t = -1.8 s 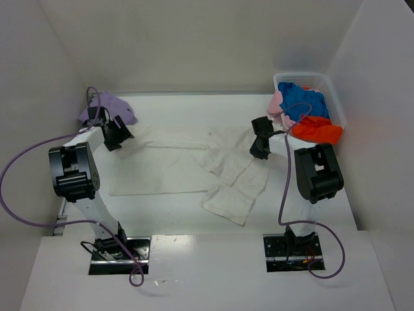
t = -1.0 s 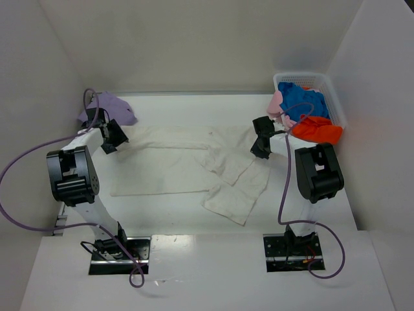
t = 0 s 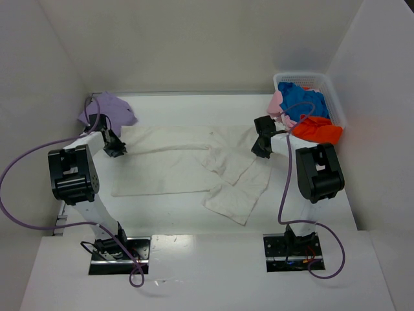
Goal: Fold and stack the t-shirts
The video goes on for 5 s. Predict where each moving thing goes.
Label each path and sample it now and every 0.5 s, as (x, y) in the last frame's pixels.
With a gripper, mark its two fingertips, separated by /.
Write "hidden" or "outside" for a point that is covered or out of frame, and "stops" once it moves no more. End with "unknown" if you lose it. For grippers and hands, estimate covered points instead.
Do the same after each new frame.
robot's left gripper: (123, 153)/(125, 151) (118, 154)/(121, 152) (113, 155)/(121, 148) (109, 142)/(123, 131) (111, 152)/(126, 140) (111, 152)/(126, 140) (110, 152)/(125, 140) (107, 155)/(122, 141) (115, 164)/(129, 150) (115, 178)/(128, 163) (108, 186)/(123, 172)
robot's right gripper: (259, 154)/(259, 154) (262, 151)/(262, 151) (260, 149)/(266, 152) (256, 143)/(273, 154) (259, 158)/(274, 172) (248, 181)/(263, 194) (243, 194)/(259, 204) (246, 200)/(256, 206) (250, 202)/(251, 202) (246, 189)/(246, 189) (245, 184)/(245, 184)

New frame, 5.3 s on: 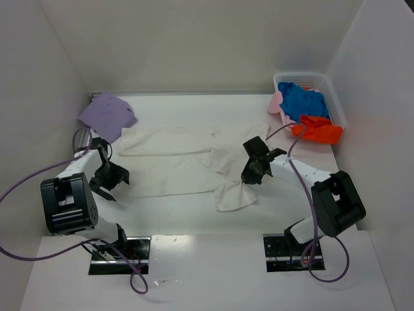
white t-shirt: (195, 164) (195, 164) (195, 164) (195, 164) (195, 161) (196, 153) (196, 148) stops
robot's left gripper: (115, 200)/(127, 184) (112, 203)/(122, 186) (115, 199)/(119, 190) (116, 194)/(116, 194) (113, 178)/(113, 178) (111, 156)/(111, 156) (114, 146)/(114, 146) (116, 139)/(116, 139) (118, 146)/(118, 146) (110, 148)/(121, 136) (107, 144)/(122, 131)
robot's right gripper: (244, 181)/(244, 181) (244, 181)/(244, 181) (244, 181)/(244, 181) (244, 181)/(245, 181) (249, 175)/(249, 175) (255, 154)/(255, 154) (257, 143)/(257, 143) (259, 136)/(259, 136) (256, 139)/(256, 139) (251, 132)/(262, 139) (248, 127)/(262, 134)

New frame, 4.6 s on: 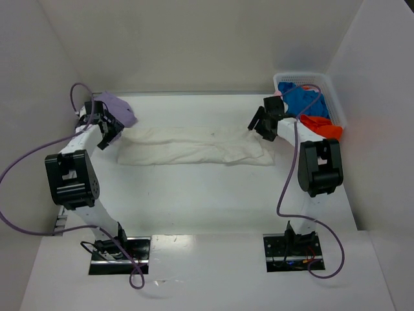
robot's left gripper: (108, 143)/(120, 130) (110, 152)/(124, 139) (119, 163)/(125, 157) (120, 164)/(120, 164) (115, 167)/(115, 167) (116, 173)/(116, 173) (112, 182)/(117, 175) (104, 156)/(114, 144) (126, 145)/(138, 138) (135, 143)/(146, 138) (136, 146)/(148, 141)
robot's right gripper: (251, 129)/(264, 137) (247, 131)/(260, 138) (240, 137)/(254, 144) (241, 137)/(254, 144) (241, 139)/(255, 145) (241, 139)/(255, 146) (241, 140)/(255, 146) (238, 142)/(252, 148) (228, 152)/(242, 156) (227, 158)/(239, 162) (233, 156)/(234, 156)

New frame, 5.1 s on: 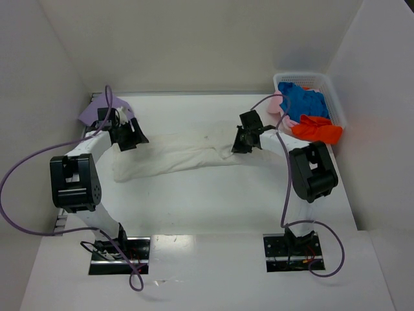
white t-shirt: (190, 151) (190, 150) (191, 150) (191, 150) (191, 150) (191, 150) (191, 150) (191, 150) (193, 156) (193, 166) (193, 164)
robot's left gripper: (136, 146)/(148, 141) (138, 149)/(149, 144) (139, 150)/(150, 145) (139, 150)/(150, 145) (135, 134)/(151, 134) (138, 133)/(154, 143) (144, 144)/(157, 157) (146, 146)/(158, 160) (160, 155)/(171, 170) (177, 178)/(188, 192) (174, 176)/(188, 189)
robot's right gripper: (233, 151)/(234, 151) (227, 135)/(229, 136) (226, 116)/(230, 117) (226, 135)/(241, 137) (237, 122)/(255, 127) (239, 121)/(257, 128) (238, 126)/(256, 134) (238, 129)/(255, 138) (239, 141)/(255, 150) (239, 141)/(255, 150) (229, 124)/(245, 132)

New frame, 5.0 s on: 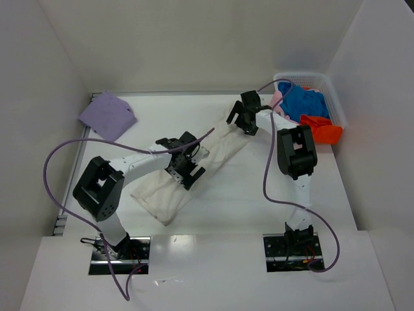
white t-shirt: (193, 164) (196, 163) (204, 164) (211, 164) (215, 163) stops
robot's left gripper: (174, 176)/(188, 188) (169, 175)/(186, 183) (186, 185)/(202, 194) (202, 190)/(218, 195) (207, 190)/(223, 194) (196, 173)/(215, 177) (180, 189)/(199, 190) (179, 203)/(197, 203) (181, 210)/(200, 210) (181, 213)/(200, 213) (184, 215)/(202, 215)
robot's right gripper: (229, 124)/(245, 132) (222, 113)/(238, 121) (218, 111)/(233, 118) (207, 110)/(223, 115) (205, 108)/(221, 113) (217, 93)/(236, 98) (229, 161)/(247, 168) (230, 192)/(246, 201) (234, 204)/(249, 213) (234, 211)/(248, 218) (228, 217)/(241, 222)

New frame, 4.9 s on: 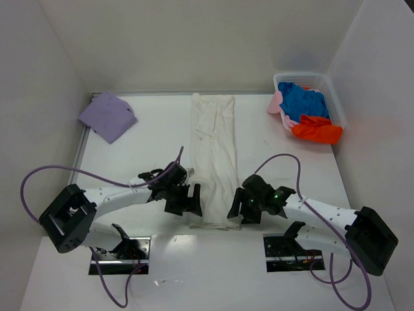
white t-shirt: (215, 163) (215, 163) (215, 163) (215, 163) (214, 163) (214, 163) (214, 156) (214, 143) (214, 139) (215, 136) (215, 134)
robot's left gripper: (183, 214)/(201, 215) (186, 218)/(202, 218) (188, 219)/(203, 219) (185, 224)/(198, 220) (190, 224)/(197, 220) (192, 222)/(192, 222) (197, 202)/(197, 202) (197, 172)/(197, 172) (196, 154)/(196, 154) (197, 145)/(197, 145) (195, 137)/(195, 137)
robot's right gripper: (228, 217)/(241, 222) (229, 217)/(237, 220) (228, 216)/(236, 219) (228, 215)/(236, 218) (229, 214)/(234, 216) (231, 215)/(231, 215) (227, 200)/(227, 200) (232, 170)/(232, 170) (231, 148)/(231, 148) (229, 136)/(229, 136) (229, 131)/(229, 131)

